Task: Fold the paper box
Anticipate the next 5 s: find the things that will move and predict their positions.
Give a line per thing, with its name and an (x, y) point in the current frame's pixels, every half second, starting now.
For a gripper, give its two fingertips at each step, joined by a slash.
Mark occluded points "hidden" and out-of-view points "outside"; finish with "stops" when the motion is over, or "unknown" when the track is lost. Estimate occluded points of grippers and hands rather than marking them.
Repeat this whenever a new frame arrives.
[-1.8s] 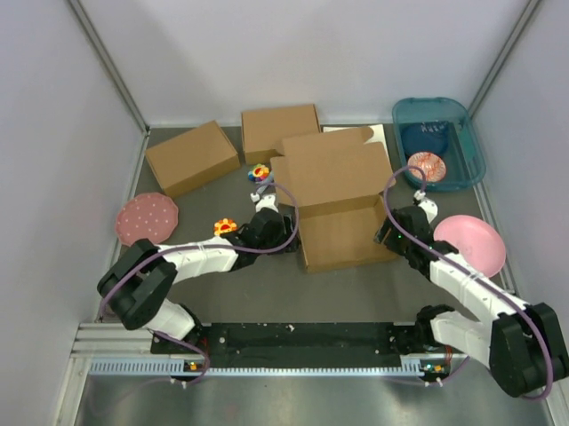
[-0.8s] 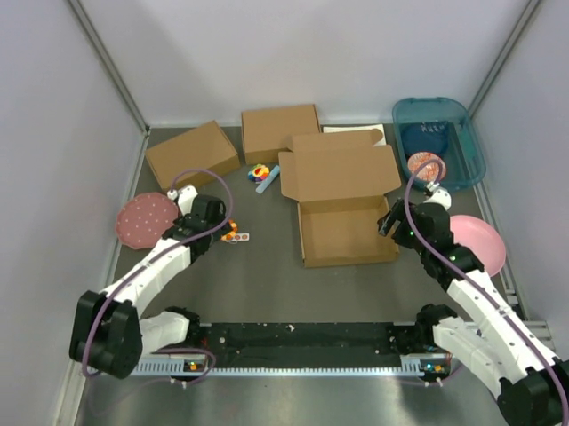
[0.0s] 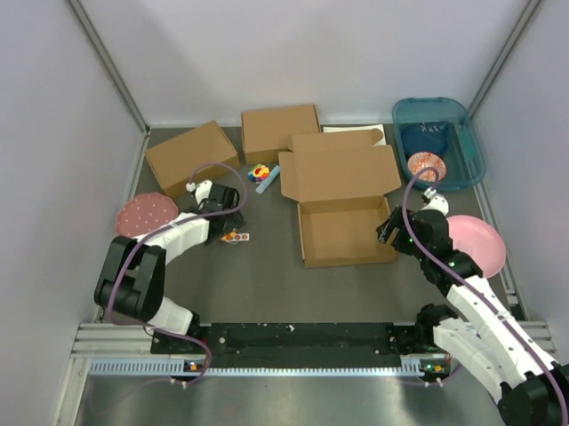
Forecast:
brown cardboard box with hinged lid: (341, 196) (341, 196) (341, 196) (341, 196) (341, 196) (341, 196) (341, 196) (339, 197) (333, 200) (322, 208) (314, 216)
orange and yellow flower toy: (226, 230) (225, 231) hidden (299, 167) (340, 190) (335, 221) (331, 241) (326, 242) (316, 243) (302, 251) (296, 260)
robot's left gripper: (213, 236)/(235, 224) (215, 235)/(230, 228) (216, 223)/(228, 217) (276, 178)/(290, 175) (328, 197)/(341, 197) (318, 208)/(346, 209) (277, 219)/(305, 219) (287, 226)/(311, 226) (274, 246)/(286, 246) (261, 263)/(270, 262) (235, 263)/(261, 260)
robot's right gripper: (379, 228)/(400, 236) (379, 229)/(400, 236) (378, 228)/(400, 236) (381, 226)/(403, 233) (390, 228)/(413, 235) (394, 228)/(418, 235) (390, 224)/(414, 232) (379, 223)/(398, 229) (359, 240)/(372, 241) (349, 253)/(361, 253) (348, 251)/(371, 252)

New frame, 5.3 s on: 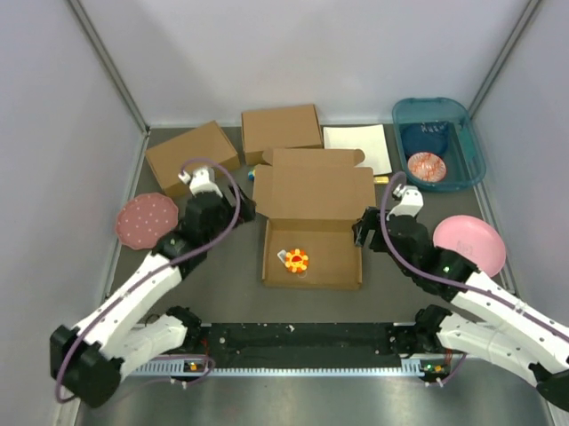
brown cardboard box with hinged lid: (314, 216) (314, 216) (314, 216) (314, 218) (314, 225) (315, 231) stops
orange and yellow flower toy: (296, 260) (296, 260) (296, 260) (297, 260) (296, 267) (298, 279) stops
robot's left gripper: (227, 212)/(252, 203) (249, 186)/(268, 178) (248, 193)/(267, 187) (260, 194)/(266, 192) (266, 195)/(266, 195) (272, 209)/(272, 209) (263, 209)/(263, 209) (263, 209)/(263, 209) (264, 209)/(264, 209) (262, 210)/(262, 210) (254, 205)/(261, 205)
robot's right gripper: (354, 225)/(380, 226) (355, 230)/(379, 229) (356, 231)/(381, 229) (353, 233)/(378, 232) (364, 216)/(390, 217) (382, 201)/(408, 209) (368, 208)/(392, 213) (358, 202)/(374, 205) (354, 203)/(359, 204) (359, 210)/(359, 210) (362, 212)/(362, 212)

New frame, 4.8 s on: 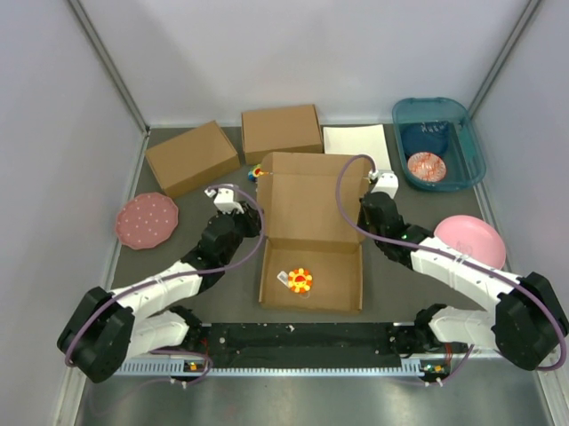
robot's left gripper: (257, 210)/(261, 210) (252, 199)/(263, 198) (241, 192)/(259, 188) (259, 193)/(263, 193) (271, 199)/(271, 199) (268, 206)/(268, 206) (266, 207)/(266, 207) (257, 205)/(257, 205) (256, 205)/(256, 205) (255, 206)/(255, 206) (240, 193)/(258, 195)
robot's right gripper: (362, 212)/(362, 212) (363, 212)/(363, 212) (364, 210)/(364, 210) (364, 210)/(364, 210) (367, 213)/(367, 213) (366, 217)/(366, 217) (353, 213)/(375, 211) (359, 209)/(384, 202) (357, 214)/(378, 208) (358, 205)/(360, 205) (362, 206)/(362, 206)

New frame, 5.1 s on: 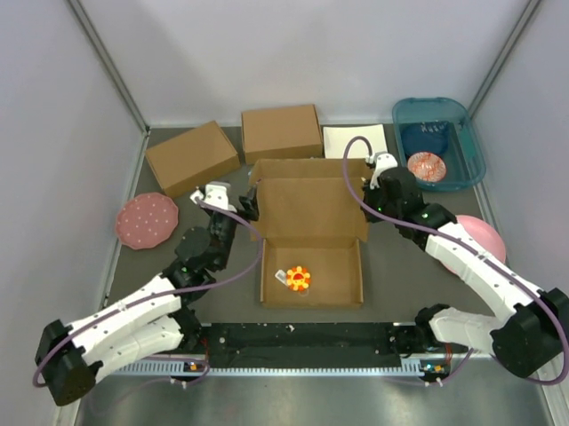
brown cardboard box with hinged lid: (311, 232) (313, 232) (314, 232) (315, 232) (314, 232) (314, 233) (314, 235) (312, 240) (312, 247) (313, 253) (312, 260)
robot's left gripper: (228, 182)/(254, 185) (243, 192)/(266, 199) (241, 221)/(264, 228) (250, 214)/(265, 218) (255, 215)/(264, 217) (261, 216)/(261, 216) (261, 221)/(261, 221) (263, 221)/(263, 221) (265, 225)/(265, 225) (263, 232)/(263, 232) (263, 236)/(263, 236)
robot's right gripper: (363, 206)/(363, 206) (364, 205)/(364, 205) (365, 206)/(365, 206) (364, 206)/(364, 206) (364, 206)/(364, 206) (363, 206)/(363, 206) (362, 207)/(362, 207) (363, 215)/(363, 215) (362, 220)/(362, 220) (361, 225)/(361, 225) (360, 231)/(360, 231)

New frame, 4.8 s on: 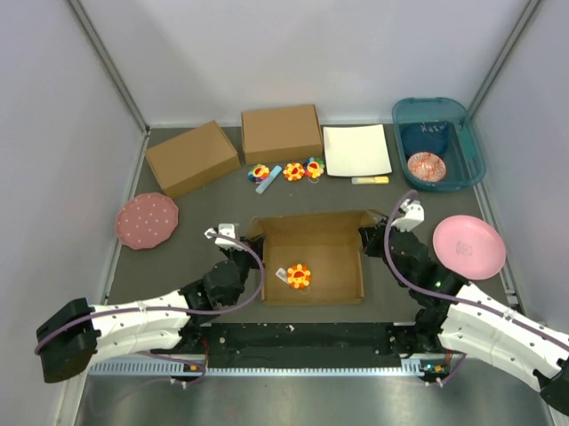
robot's right gripper: (360, 229)/(360, 229) (360, 248)/(366, 249) (361, 258)/(374, 259) (361, 244)/(384, 242) (360, 236)/(379, 232) (359, 227)/(368, 225) (359, 231)/(370, 228) (360, 230)/(362, 230) (356, 233)/(356, 233) (357, 240)/(357, 240) (355, 250)/(360, 250)

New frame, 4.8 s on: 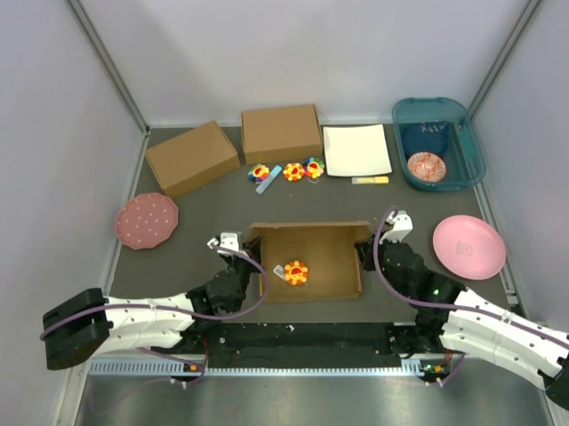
brown cardboard box with hinged lid: (310, 261) (301, 265) (300, 267) (291, 268) (282, 268) (275, 269) (275, 269) (277, 269) (279, 269) (283, 269) (284, 270)
orange and yellow flower toy: (296, 272) (290, 277) (288, 278) (280, 276) (271, 274) stops
robot's left gripper: (258, 238)/(258, 238) (255, 238)/(255, 238) (256, 237)/(256, 237) (251, 244)/(256, 244) (237, 246)/(246, 246) (209, 248)/(219, 244) (216, 253)/(234, 249) (231, 271)/(248, 269) (243, 271)/(258, 268) (252, 267)/(266, 265) (251, 270)/(265, 268)
robot's right gripper: (356, 244)/(356, 244) (363, 256)/(376, 255) (365, 204)/(382, 203) (320, 231)/(335, 225) (318, 241)/(333, 234) (321, 249)/(334, 242) (319, 250)/(333, 243) (335, 235)/(353, 230) (345, 269)/(362, 267) (339, 281)/(353, 283) (332, 273)/(344, 276)

